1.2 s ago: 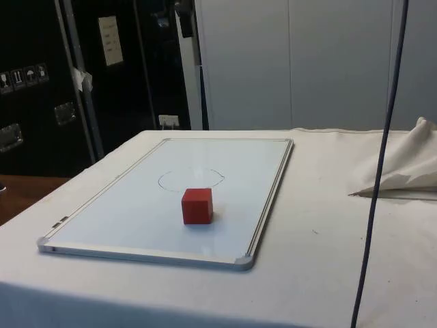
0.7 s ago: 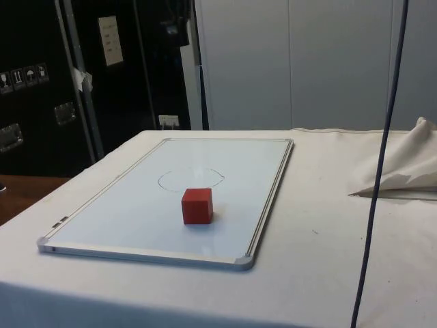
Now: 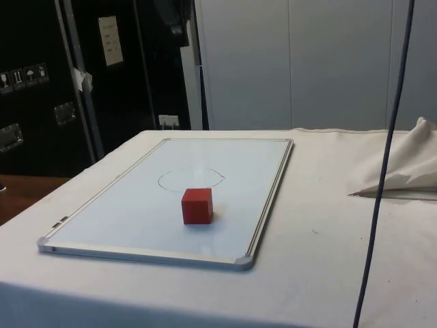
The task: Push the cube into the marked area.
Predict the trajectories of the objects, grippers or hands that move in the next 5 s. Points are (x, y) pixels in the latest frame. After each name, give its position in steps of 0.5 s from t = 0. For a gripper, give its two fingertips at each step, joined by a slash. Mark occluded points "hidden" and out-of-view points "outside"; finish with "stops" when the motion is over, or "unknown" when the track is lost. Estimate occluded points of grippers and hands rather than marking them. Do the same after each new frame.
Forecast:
robot gripper: (182, 46)/(185, 43) (180, 44)/(183, 41) (182, 68)/(185, 65) (184, 105)/(186, 102) (187, 141)/(190, 137) (191, 172)/(194, 168) (191, 193)/(194, 188) (190, 207)/(193, 202) (192, 218)/(194, 213) (198, 223)/(200, 218) (201, 227)/(203, 222)

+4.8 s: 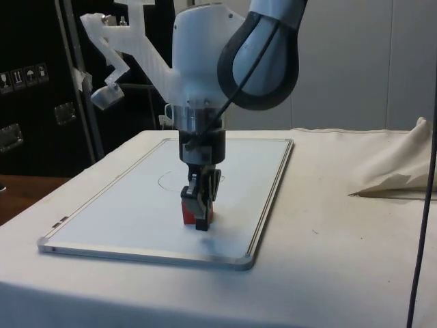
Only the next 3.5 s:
red cube: (197, 206) (197, 206) (199, 203) (200, 199) (201, 194) (196, 184) (189, 177) (185, 173)
robot gripper: (201, 229)/(203, 223) (201, 224)/(203, 219) (201, 219)/(203, 214) (201, 213)/(203, 209) (201, 207)/(204, 204) (198, 199)/(201, 195) (189, 191)/(192, 187) (184, 185)/(186, 182)

